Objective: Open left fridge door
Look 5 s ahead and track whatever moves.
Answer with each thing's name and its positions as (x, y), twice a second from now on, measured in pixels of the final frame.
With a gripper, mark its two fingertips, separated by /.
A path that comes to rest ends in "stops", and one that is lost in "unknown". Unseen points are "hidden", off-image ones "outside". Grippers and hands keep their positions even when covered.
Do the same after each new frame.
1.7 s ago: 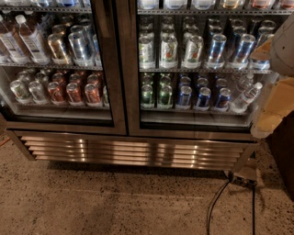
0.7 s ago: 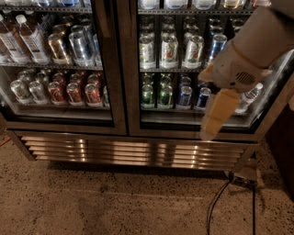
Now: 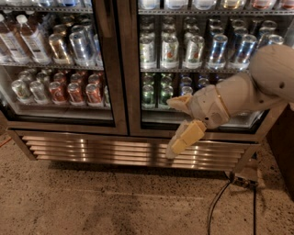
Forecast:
steel-framed glass fridge door: (60, 66) (60, 66) (60, 66) (60, 66) (60, 66) (60, 66) (60, 66) (60, 66) (60, 66) (60, 66) (71, 64)
robot gripper: (168, 102)/(170, 156) (169, 99)/(168, 153) (172, 88)/(170, 150) (175, 74)/(174, 147) (174, 72)/(175, 146) (168, 75)/(175, 146) (161, 78)/(176, 144) (163, 79)/(168, 146) (163, 80)/(162, 153) (161, 79)/(160, 158) (161, 78)/(160, 158)

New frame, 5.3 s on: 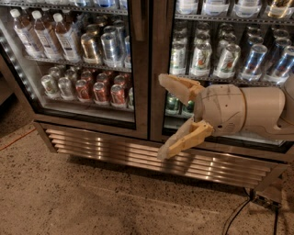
steel-framed glass fridge door: (81, 63) (81, 63) (81, 63) (81, 63) (81, 63) (81, 63) (81, 63) (80, 67) (80, 71) (79, 76) (78, 84)
robot gripper: (160, 78)/(160, 157) (158, 67)/(155, 150) (155, 56)/(149, 143) (154, 55)/(147, 139) (156, 53)/(145, 132) (156, 58)/(145, 133) (159, 67)/(149, 137) (157, 67)/(149, 137) (154, 66)/(149, 137) (152, 66)/(148, 137) (150, 68)/(148, 137)

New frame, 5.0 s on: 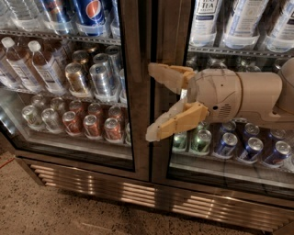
steel-framed glass fridge door: (78, 84) (78, 84) (83, 82) (91, 81) (99, 79) (97, 80) (96, 81) (95, 81) (93, 78) (91, 76) (68, 83)
robot gripper: (150, 68)/(148, 137) (149, 63)/(147, 129) (152, 58)/(143, 124) (157, 53)/(138, 121) (162, 49)/(133, 118) (155, 53)/(131, 105) (149, 57)/(129, 92) (144, 60)/(128, 82) (140, 61)/(129, 80) (137, 62)/(129, 77) (132, 65)/(128, 77)

